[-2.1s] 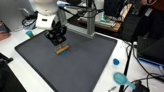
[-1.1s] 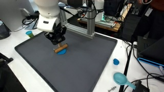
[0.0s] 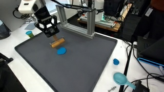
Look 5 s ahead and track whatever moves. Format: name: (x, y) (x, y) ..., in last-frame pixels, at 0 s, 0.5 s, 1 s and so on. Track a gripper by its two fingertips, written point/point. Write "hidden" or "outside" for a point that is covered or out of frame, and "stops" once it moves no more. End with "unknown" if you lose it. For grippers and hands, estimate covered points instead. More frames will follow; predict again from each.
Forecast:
wooden hand roller: (57, 41) (59, 47) (60, 48) (61, 48) (61, 49) (62, 49) (62, 49) (63, 49) (64, 50) (60, 45) (61, 30)
gripper: (50, 34)/(55, 31) (53, 40)/(58, 38) (54, 41)/(60, 38) (55, 41)/(60, 38) (56, 41)/(60, 38) (56, 41)/(61, 39) (56, 41)/(61, 39) (56, 42)/(61, 39) (57, 42)/(62, 39) (55, 40)/(61, 38) (49, 14)/(56, 13)

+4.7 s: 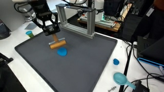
wooden hand roller: (57, 42) (63, 24) (73, 21) (74, 21) (74, 19) (76, 16) (76, 16) (75, 17) (77, 14) (80, 16) (82, 16)
gripper: (49, 33)/(56, 30) (54, 9)/(61, 8) (67, 6)/(74, 5) (67, 8)/(73, 8) (67, 5)/(72, 5) (68, 3)/(73, 2) (69, 3)/(73, 2) (69, 3)/(73, 3) outside (78, 2)/(83, 3) (79, 3)/(83, 4)

